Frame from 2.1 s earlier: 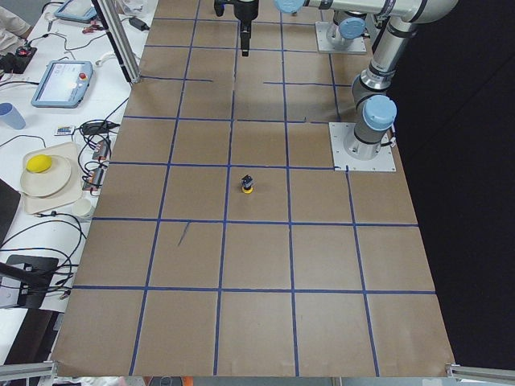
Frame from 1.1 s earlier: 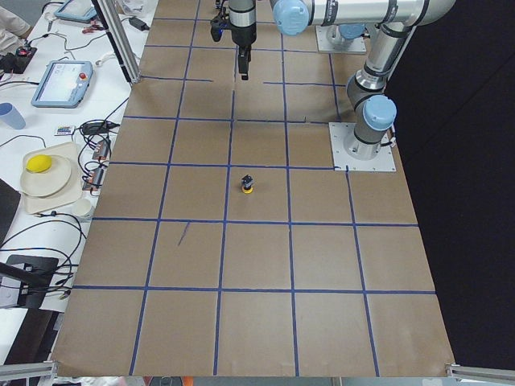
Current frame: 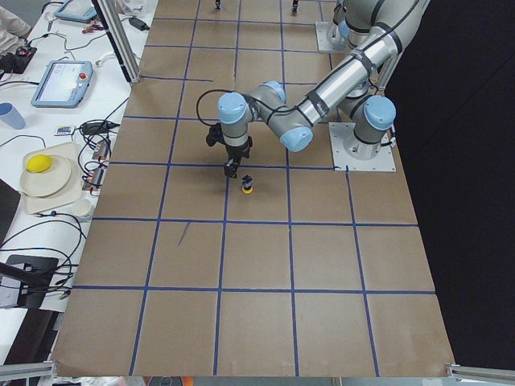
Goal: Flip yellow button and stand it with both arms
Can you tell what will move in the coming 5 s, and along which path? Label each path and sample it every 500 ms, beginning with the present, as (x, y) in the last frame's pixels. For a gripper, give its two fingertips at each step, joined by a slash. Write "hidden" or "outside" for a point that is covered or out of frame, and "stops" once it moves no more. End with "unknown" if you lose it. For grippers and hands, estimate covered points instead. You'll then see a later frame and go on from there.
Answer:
yellow push button with black body: (247, 184) (247, 184) (247, 184) (247, 184) (245, 178) (242, 169) hidden hidden hidden hidden hidden
robot's left gripper: (236, 178)/(247, 160) (238, 191)/(250, 173) (241, 191)/(254, 174) (243, 192)/(252, 179) (245, 190)/(251, 183) (241, 166)/(246, 158) (244, 104)/(249, 94) (248, 41)/(250, 29) (245, 3)/outside outside outside

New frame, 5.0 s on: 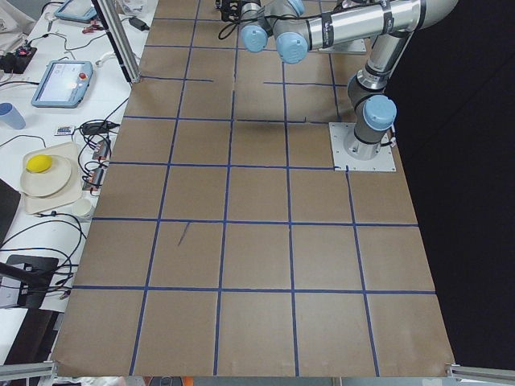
robot's left gripper: outside outside outside outside outside outside outside (252, 10)/outside (254, 41)/(255, 15) (252, 77)/(254, 56) (241, 78)/(244, 62)

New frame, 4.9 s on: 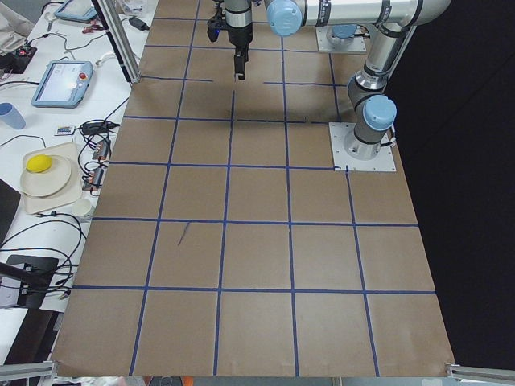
robot's left gripper: (243, 81)/(246, 64) (240, 65)/(244, 50) (238, 63)/(241, 46) stops
robot's right gripper: outside outside outside outside outside (247, 1)/outside (248, 2)/(255, 1) (249, 3)/(256, 2) (248, 2)/outside outside outside

